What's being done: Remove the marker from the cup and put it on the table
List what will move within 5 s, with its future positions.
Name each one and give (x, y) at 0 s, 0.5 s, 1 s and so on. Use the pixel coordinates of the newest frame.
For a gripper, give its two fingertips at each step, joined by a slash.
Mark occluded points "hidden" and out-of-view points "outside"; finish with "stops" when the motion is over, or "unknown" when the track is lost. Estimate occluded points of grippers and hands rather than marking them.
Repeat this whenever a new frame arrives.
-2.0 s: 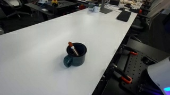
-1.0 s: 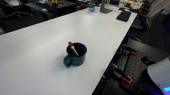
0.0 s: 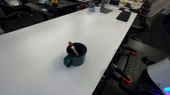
gripper: outside outside outside outside outside outside (57, 7)/(61, 7) (57, 8)/(62, 8) (57, 19)/(62, 19) (56, 24)/(62, 25) (57, 27)/(63, 27)

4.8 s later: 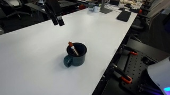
marker with brown cap: (75, 51) (75, 51) (75, 51) (75, 51) (75, 51) (75, 51) (75, 51) (75, 51) (76, 51) (76, 50) (75, 47)
gripper: (56, 25)/(62, 26) (59, 30)/(65, 31) (60, 32)/(67, 33) (62, 36)/(69, 37) (65, 39)/(71, 41) (65, 41)/(71, 42) (66, 42)/(72, 43) (68, 43)/(72, 44) (70, 44)/(71, 45) (70, 44)/(71, 45) (69, 41)/(70, 42)

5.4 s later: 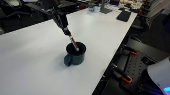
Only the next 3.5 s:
marker with brown cap: (73, 41) (73, 31) (81, 30) (89, 30) (98, 38) (105, 44) (109, 50) (112, 57)
gripper: (67, 34)/(68, 35) (67, 23)/(68, 23) (71, 18)/(72, 19) (83, 22)/(85, 23) (94, 30)/(96, 31) (101, 38)/(103, 39) (105, 42)/(107, 43) (104, 41)/(108, 44)

